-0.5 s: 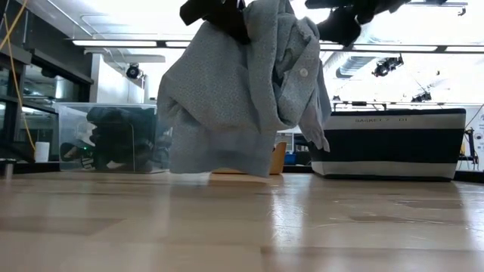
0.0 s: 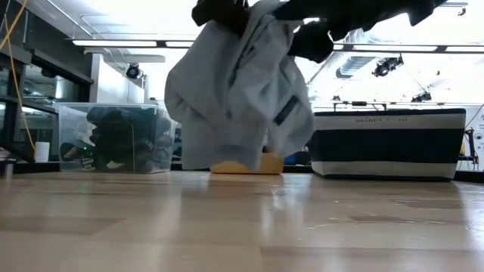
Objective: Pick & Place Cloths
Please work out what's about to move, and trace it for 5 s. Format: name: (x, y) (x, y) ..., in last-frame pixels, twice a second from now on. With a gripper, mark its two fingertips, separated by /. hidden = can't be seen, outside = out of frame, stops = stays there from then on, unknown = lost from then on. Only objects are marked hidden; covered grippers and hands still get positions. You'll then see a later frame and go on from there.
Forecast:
gray buttoned shirt: (239, 89) (236, 82) (233, 76) (237, 80) (244, 85) (300, 75) (351, 74) (377, 112) (376, 135) stops
robot's left gripper: (256, 15)/(255, 18) (271, 4)/(271, 6) outside/(281, 1) (279, 1)/(280, 2) outside/(269, 6) outside outside stops
robot's right gripper: (277, 13)/(269, 46) (248, 37)/(258, 53) (244, 29)/(259, 45) (249, 36)/(255, 42) (254, 48)/(259, 53) (295, 27)/(301, 32) (351, 39)/(359, 41) (368, 97)/(378, 98) (358, 145)/(367, 144) (353, 152)/(366, 152) (343, 119)/(369, 124)

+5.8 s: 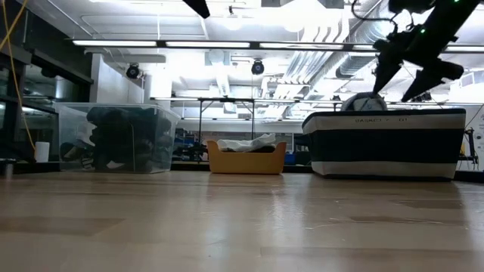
robot's left gripper: outside outside (197, 26)/(200, 28) (171, 13)/outside (139, 13)/outside (127, 30)/(115, 5) (122, 45)/(111, 23) (121, 52)/(109, 31) (122, 57)/(110, 39) stops
robot's right gripper: (375, 94)/(402, 103) (373, 58)/(392, 76) (367, 4)/(358, 43) outside outside outside/(397, 5) outside/(379, 39) (405, 34)/(374, 70) (401, 46)/(373, 80) stops

